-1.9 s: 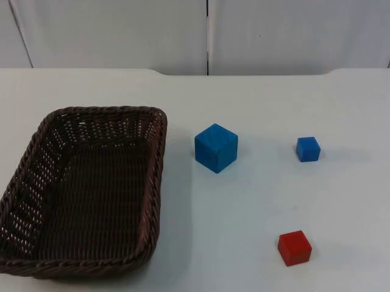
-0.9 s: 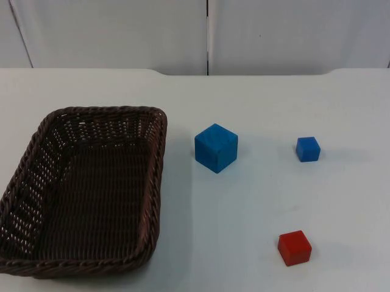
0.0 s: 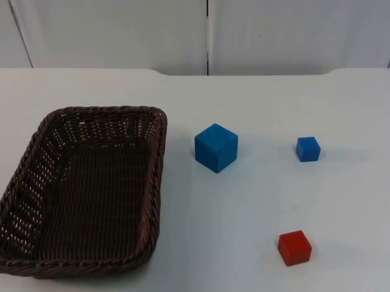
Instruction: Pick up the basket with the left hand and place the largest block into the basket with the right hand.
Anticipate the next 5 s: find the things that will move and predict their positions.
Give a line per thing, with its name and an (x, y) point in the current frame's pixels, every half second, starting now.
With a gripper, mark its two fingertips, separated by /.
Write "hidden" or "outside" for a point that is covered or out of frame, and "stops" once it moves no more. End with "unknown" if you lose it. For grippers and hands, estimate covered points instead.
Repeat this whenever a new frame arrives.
dark brown wicker basket: (83, 191) (83, 191) (83, 191) (83, 191) (83, 191) (83, 191) (91, 187) (90, 139) (91, 137) stops
left gripper: outside outside (40, 91)/(0, 106) (65, 137)/(0, 151) (73, 181)/(6, 187) (74, 196)/(9, 200) (52, 194)/(41, 196) (49, 146)/(39, 148) (48, 143)/(38, 145) stops

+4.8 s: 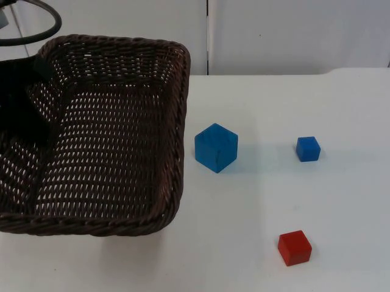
large blue cube: (216, 148) (216, 148) (216, 148) (216, 148) (216, 148) (216, 148) (216, 148) (216, 148) (218, 146) (229, 131) (266, 100)
right gripper: outside outside outside outside (370, 81)/(366, 67) (279, 136)/(275, 122) (230, 161)/(233, 136) (214, 160)/(219, 135) (207, 157)/(213, 132) (220, 139)/(227, 111) (258, 106)/(268, 74)

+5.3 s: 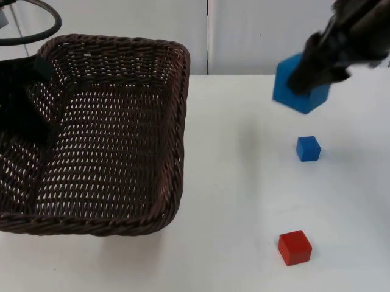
dark brown wicker basket: (91, 136) (91, 136) (91, 136) (91, 136) (91, 136) (91, 136) (92, 135) (92, 134) (93, 132) (95, 131) (96, 129)
large blue cube: (302, 82) (339, 39) (352, 22) (307, 30) (218, 41) (151, 53) (131, 58) (130, 78) (132, 95) (136, 101) (140, 106)
left gripper: (47, 142)/(38, 144) (47, 142)/(38, 144) (47, 142)/(38, 144) (47, 142)/(38, 144) (47, 142)/(38, 144) (47, 142)/(38, 144) (48, 142)/(39, 144) (50, 142)/(40, 144) (52, 141)/(42, 143) (54, 139)/(44, 141) (55, 137)/(46, 139)
right gripper: (292, 89)/(308, 55) (333, 38)/(349, 16) (349, 18)/(365, 0) (301, 29)/(318, 0) (207, 44)/(221, 9) (137, 58)/(145, 26) (116, 64)/(121, 33) (115, 83)/(120, 53) outside outside outside

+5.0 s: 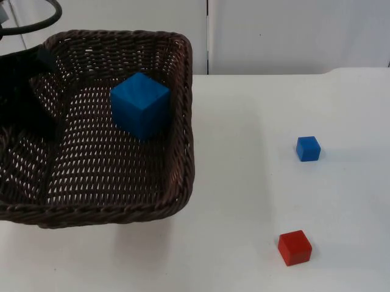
dark brown wicker basket: (96, 129) (97, 128) (99, 129) (134, 136) (177, 145) (186, 149) (188, 152) stops
large blue cube: (140, 106) (141, 104) (143, 105) (173, 117) (210, 130) (217, 135) (217, 138) stops
left gripper: (55, 137)/(46, 139) (56, 135)/(47, 138) (58, 136)/(48, 138) (95, 143)/(86, 145) (141, 153)/(132, 155) (151, 142)/(127, 151) (151, 126)/(109, 145) (143, 105)/(91, 126) (129, 81)/(73, 99) (107, 71)/(52, 87) (73, 45)/(26, 59)

